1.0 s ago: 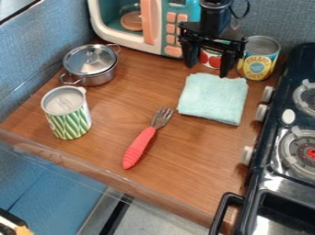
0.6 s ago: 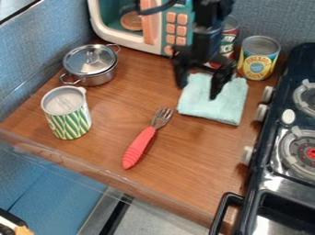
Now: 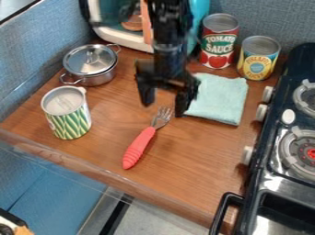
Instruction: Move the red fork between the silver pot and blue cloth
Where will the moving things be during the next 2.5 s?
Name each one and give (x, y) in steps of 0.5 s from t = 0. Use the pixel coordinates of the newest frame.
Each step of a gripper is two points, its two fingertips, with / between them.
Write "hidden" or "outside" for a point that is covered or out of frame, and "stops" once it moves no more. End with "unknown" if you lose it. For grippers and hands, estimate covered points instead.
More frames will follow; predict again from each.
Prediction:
red-handled fork: (147, 138) (150, 141) (152, 144) (154, 140) (157, 110) (152, 94)
black robot gripper: (147, 106)/(178, 117) (147, 121)/(172, 130) (147, 135)/(166, 143) (147, 139)/(162, 145) (150, 109)/(164, 115) (144, 92)/(158, 97)

